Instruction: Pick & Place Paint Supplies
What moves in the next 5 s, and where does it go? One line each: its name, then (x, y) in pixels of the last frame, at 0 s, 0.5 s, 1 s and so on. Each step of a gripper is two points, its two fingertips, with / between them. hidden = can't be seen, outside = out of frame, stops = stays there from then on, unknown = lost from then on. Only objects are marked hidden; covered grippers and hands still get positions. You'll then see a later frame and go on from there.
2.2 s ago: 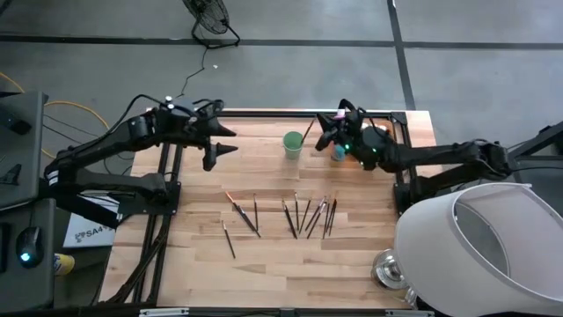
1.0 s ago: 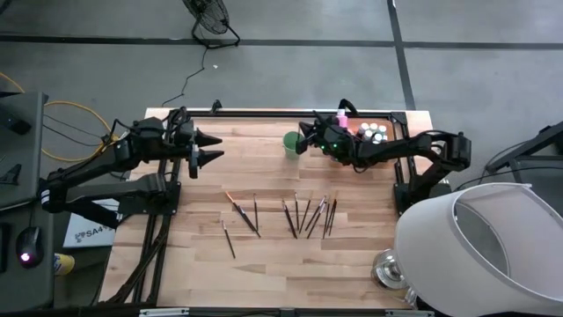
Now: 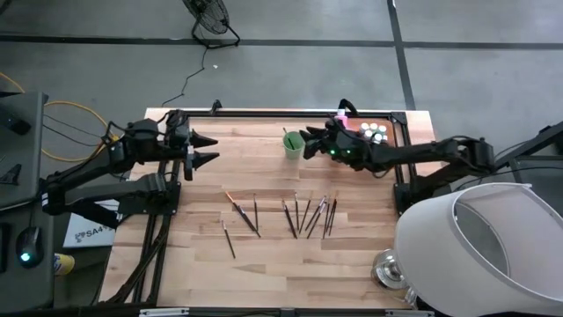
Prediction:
robot's left gripper: (218, 142)/(219, 153) (214, 145)/(216, 156) (207, 145)/(208, 157) (198, 153)/(199, 164) (195, 153)/(196, 163) (208, 159)/(208, 169) (210, 163)/(209, 173) stops
robot's right gripper: (300, 131)/(306, 128) (299, 155)/(304, 152) (314, 156)/(319, 155) (327, 181)/(334, 181) (335, 186)/(343, 187) (337, 188)/(344, 190) (339, 192)/(347, 194) (336, 192)/(344, 194) (334, 188)/(342, 190) (336, 190)/(340, 191) (337, 193)/(339, 194)

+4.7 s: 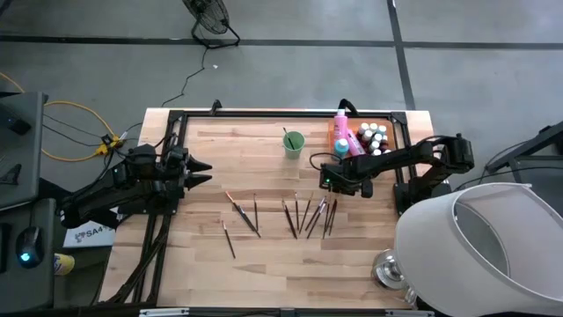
thin dark paintbrush: (333, 214) (334, 214) (334, 211) (335, 201) (344, 207) (341, 208) (337, 201) stops
tan-tipped dark paintbrush: (326, 217) (327, 216) (328, 210) (327, 199) (336, 205) (332, 207) (325, 204) stops
robot's right gripper: (337, 191)/(340, 191) (337, 194)/(338, 194) (333, 187)/(333, 187) (332, 172)/(332, 172) (347, 181)/(347, 181) (327, 186)/(327, 186) (319, 182)/(319, 182) (317, 183)/(321, 183) (321, 182)/(326, 182) stops

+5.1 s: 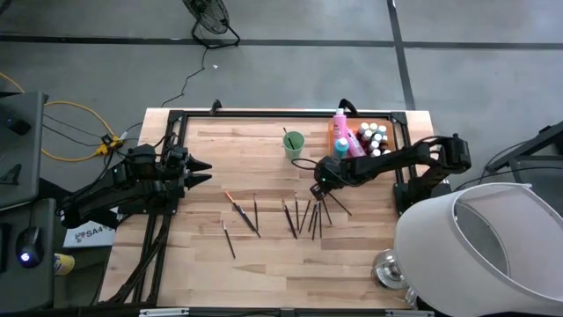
thin dark paintbrush: (337, 201) (337, 201) (337, 201) (337, 201) (338, 201) (338, 201) (333, 204) (325, 200) (301, 151) (301, 144) (302, 136)
robot's right gripper: (321, 183)/(325, 180) (320, 184)/(324, 181) (320, 185)/(324, 182) (320, 187)/(326, 182) (321, 188)/(326, 183) (322, 187)/(323, 186) (321, 187)/(321, 187) (315, 176)/(315, 176) (303, 129)/(303, 129) (303, 113)/(303, 113) (308, 105)/(308, 105)

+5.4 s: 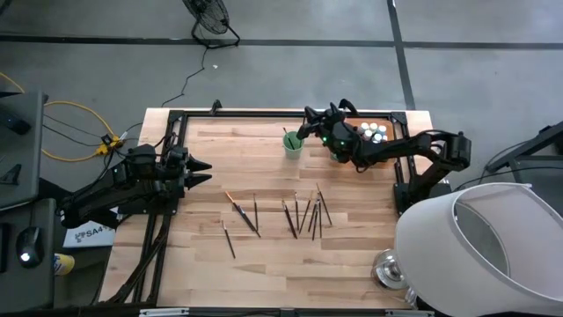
thin dark paintbrush: (303, 130) (297, 134) (292, 137) stops
robot's right gripper: (306, 108)/(306, 108) (302, 113)/(302, 113) (294, 121)/(300, 119) (295, 152)/(299, 150) (294, 173)/(297, 171) (310, 177)/(315, 175) (310, 183)/(316, 181) (315, 180)/(322, 176) (315, 187)/(322, 184) (315, 185)/(320, 182) (314, 184)/(316, 183)

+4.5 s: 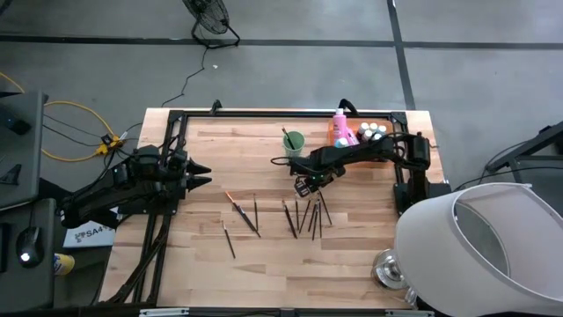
tan-tipped dark paintbrush: (325, 204) (325, 204) (323, 201) (307, 167) (291, 134) (294, 133) (293, 138) stops
robot's right gripper: (315, 185)/(320, 182) (314, 184)/(316, 183) (311, 180)/(311, 180) (297, 146)/(297, 146) (292, 118)/(292, 118) (292, 116)/(292, 116) (295, 126)/(296, 125) (296, 153)/(303, 150) (311, 181)/(319, 179) (325, 201)/(332, 198) (330, 197)/(338, 196)

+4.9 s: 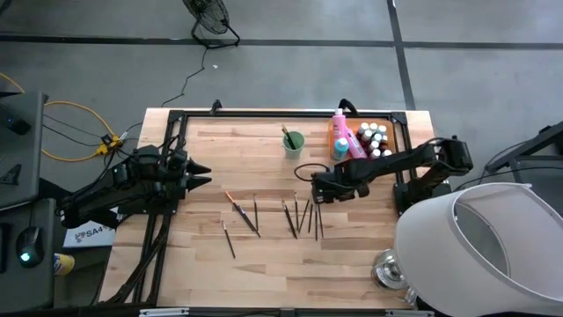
black paintbrush with silver ferrule: (320, 216) (320, 216) (320, 216) (320, 216) (320, 216) (321, 216) (315, 209) (301, 169) (296, 139) (292, 136) (291, 139)
robot's right gripper: (331, 198)/(339, 197) (321, 197)/(329, 196) (318, 194)/(326, 193) (317, 195)/(325, 193) (316, 195)/(324, 193) (320, 194)/(322, 194) (316, 192)/(316, 192) (300, 153)/(300, 153) (297, 119)/(297, 119) (295, 117)/(295, 117) (304, 129)/(304, 129)

